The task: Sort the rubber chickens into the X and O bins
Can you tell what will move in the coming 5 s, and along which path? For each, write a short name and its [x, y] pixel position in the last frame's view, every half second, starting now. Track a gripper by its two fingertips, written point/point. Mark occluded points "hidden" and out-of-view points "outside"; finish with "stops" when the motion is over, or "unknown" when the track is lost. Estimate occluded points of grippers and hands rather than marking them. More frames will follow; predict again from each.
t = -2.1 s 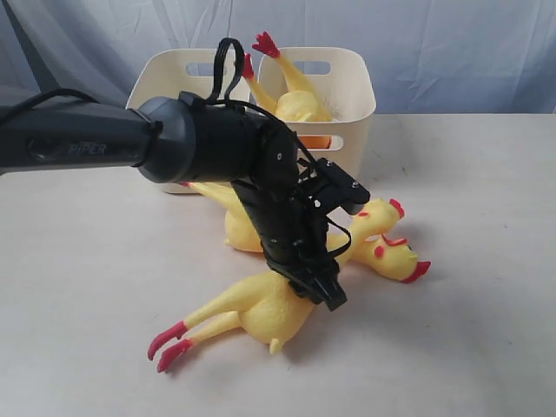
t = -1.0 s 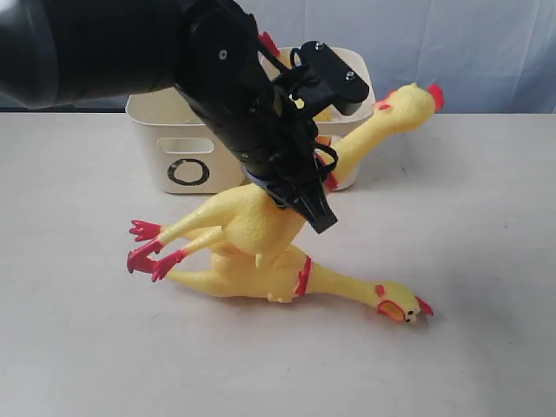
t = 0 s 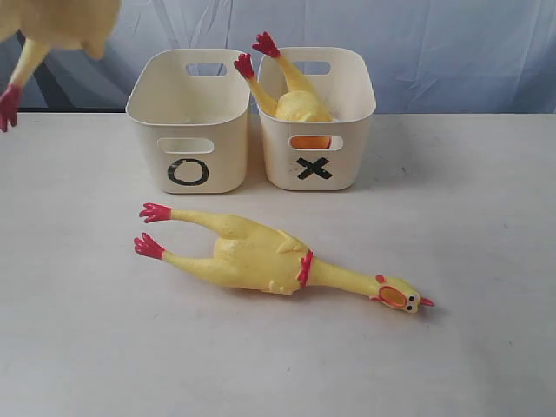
yellow rubber chicken: [57, 17] hidden hidden hidden [36, 14] [72, 17] [119, 18] [148, 27] [170, 52] [179, 72] [181, 81]
robot's left gripper: outside outside outside outside outside outside outside outside [171, 18]/[183, 18] [177, 47]/[189, 48] [182, 60]/[194, 59]

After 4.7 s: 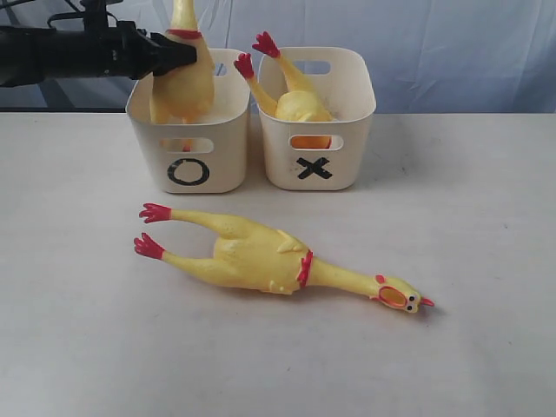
yellow rubber chicken: [182, 80] [181, 82] [181, 84] [188, 85] [200, 87] [213, 89] stops
robot's left gripper: [185, 54]/[197, 55] [181, 61]/[194, 61] [179, 61]/[196, 61] [173, 61]/[200, 60] [175, 62]/[202, 60] [180, 52]/[205, 54] [180, 50]/[194, 62] [194, 104]/[204, 125] [249, 194]/[247, 230] [235, 212]/[229, 248] [234, 199]/[227, 241]

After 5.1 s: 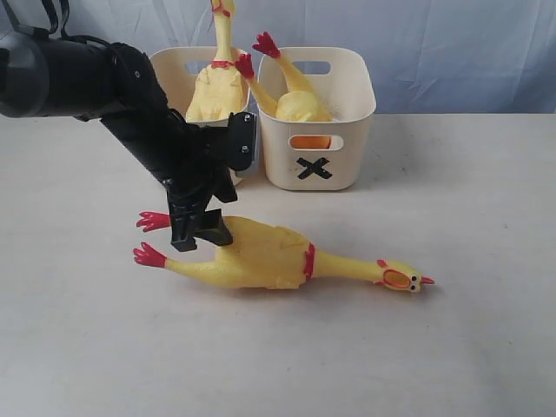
yellow rubber chicken: [270, 257] [282, 269] [292, 278] [301, 286] [324, 272] [334, 212] [259, 92] [187, 27] [167, 18] [173, 21] [169, 26]
robot's left gripper: [233, 201]/[227, 243] [242, 236]/[238, 275] [249, 242]/[246, 276] [256, 258]/[255, 279] [272, 249]/[272, 269] [289, 221]/[293, 236] [228, 78]/[236, 83] [159, 31]/[168, 34] [143, 2]/[158, 6] [152, 11]/[170, 13] [143, 29]/[162, 28]

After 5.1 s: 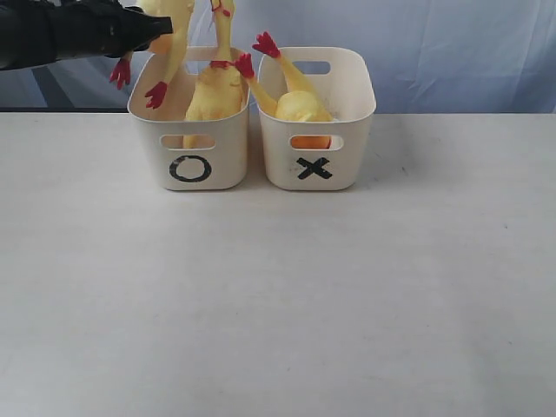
yellow rubber chicken: [166, 28] [172, 33] [186, 42] [183, 45] [178, 53] [176, 55] [178, 58] [178, 67] [177, 73] stops
robot's left gripper: [142, 29]/[160, 28] [152, 42]/[170, 38] [167, 51]/[184, 48] [165, 52]/[182, 48] [156, 63]/[173, 59] [157, 63]/[174, 59] [157, 63]/[174, 59] [155, 64]/[178, 58] [151, 65]/[184, 57] [144, 36]/[180, 28] [166, 11]/[169, 11]

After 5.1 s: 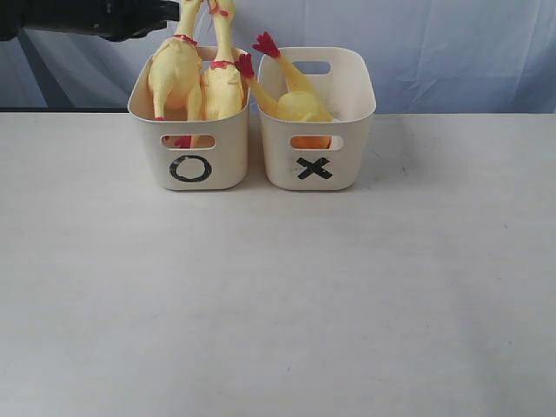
robot's left gripper: [165, 20]/[166, 20] [133, 40]/[134, 40] [63, 19]/[63, 19] outside outside outside outside outside outside outside outside

